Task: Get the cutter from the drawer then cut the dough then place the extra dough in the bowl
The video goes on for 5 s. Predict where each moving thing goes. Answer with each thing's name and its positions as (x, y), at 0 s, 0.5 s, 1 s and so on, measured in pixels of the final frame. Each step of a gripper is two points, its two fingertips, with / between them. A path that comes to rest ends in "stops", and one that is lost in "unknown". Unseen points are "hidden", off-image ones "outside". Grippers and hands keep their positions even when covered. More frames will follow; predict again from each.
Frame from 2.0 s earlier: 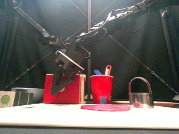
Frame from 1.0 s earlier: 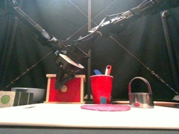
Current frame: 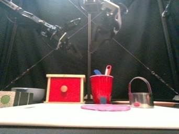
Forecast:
round metal cutter with handle: (141, 96) (141, 96) (141, 96) (141, 96) (141, 96) (119, 86) (107, 82) (106, 86) (106, 89) (105, 91) (105, 91)
left gripper: (82, 57)/(80, 58) (76, 42)/(75, 43) (74, 37)/(73, 39) (76, 43)/(74, 45) (75, 44)/(74, 46) (74, 48)/(72, 50) (72, 49)/(71, 52) (71, 48)/(69, 51) (70, 48)/(68, 51) (73, 46)/(72, 51) (84, 43)/(84, 52)
right gripper: (91, 52)/(93, 53) (117, 66)/(122, 65) (135, 77)/(148, 76) (133, 84)/(146, 85) (135, 87)/(141, 88) (116, 77)/(119, 78) (103, 70)/(104, 71) (99, 69)/(100, 70) (95, 68)/(97, 69) (99, 70)/(101, 70) (114, 76)/(116, 76)

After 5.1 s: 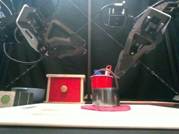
left gripper: (86, 43)/(86, 52) (92, 43)/(91, 53) (96, 42)/(94, 51) (100, 39)/(98, 48) (102, 37)/(100, 46) (104, 36)/(101, 45) (104, 36)/(102, 44) (102, 39)/(100, 47) (98, 43)/(96, 51) (93, 48)/(92, 55) (92, 49)/(90, 55)
right gripper: (117, 77)/(118, 77) (112, 52)/(111, 50) (115, 51)/(114, 49) (120, 53)/(117, 50) (125, 3)/(123, 1) (121, 27)/(119, 20) (124, 23)/(124, 11) (124, 28)/(123, 18) (121, 53)/(120, 47) (118, 78)/(116, 76) (116, 87)/(114, 85)

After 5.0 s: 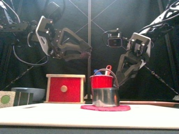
left gripper: (92, 49)/(90, 55) (91, 61)/(89, 67) (97, 57)/(94, 63) (100, 59)/(97, 65) (100, 61)/(97, 67) (94, 61)/(92, 68) (96, 71)/(94, 76) (100, 80)/(98, 84) (100, 82)/(98, 85) (100, 83)/(98, 86) (100, 85)/(98, 87)
right gripper: (116, 87)/(114, 85) (119, 83)/(117, 78) (99, 56)/(102, 46) (105, 61)/(107, 53) (109, 66)/(110, 60) (108, 74)/(108, 69) (109, 80)/(111, 75) (109, 81)/(110, 76) (109, 83)/(110, 80) (109, 84)/(109, 82) (110, 87)/(110, 85)

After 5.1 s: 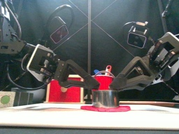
flat pink dough: (106, 108) (106, 108) (106, 109) (106, 109) (106, 109) (106, 109) (105, 109) (104, 109) (103, 109) (102, 108) (102, 107)
left gripper: (100, 85)/(98, 88) (100, 86)/(99, 89) (100, 87)/(99, 90) (100, 88)/(99, 90) (101, 89)/(99, 91) (101, 89)/(99, 91) (100, 89)/(98, 91) (98, 89)/(97, 91) (98, 88)/(96, 90) (99, 83)/(97, 84) (94, 77)/(92, 79)
right gripper: (110, 88)/(110, 86) (110, 89)/(110, 87) (110, 90)/(110, 88) (110, 90)/(110, 89) (110, 91)/(109, 89) (109, 91)/(109, 89) (109, 91)/(108, 89) (108, 91)/(107, 89) (107, 90)/(106, 86) (105, 87)/(103, 82) (104, 87)/(104, 81)

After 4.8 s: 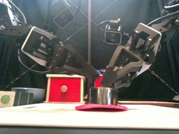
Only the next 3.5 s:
round metal cutter with handle: (104, 91) (102, 93) (103, 93) (103, 93) (103, 93) (104, 93) (108, 78) (116, 75)
left gripper: (99, 76)/(97, 77) (87, 81)/(86, 84) (86, 92)/(84, 95) (89, 102)/(87, 104) (90, 103)/(88, 105) stops
right gripper: (104, 86)/(101, 83) (102, 86)/(105, 77) (96, 82)/(101, 74) (96, 83)/(104, 78) (98, 85)/(101, 85) (98, 83)/(101, 82) (104, 68)/(108, 66) (113, 66)/(116, 64)

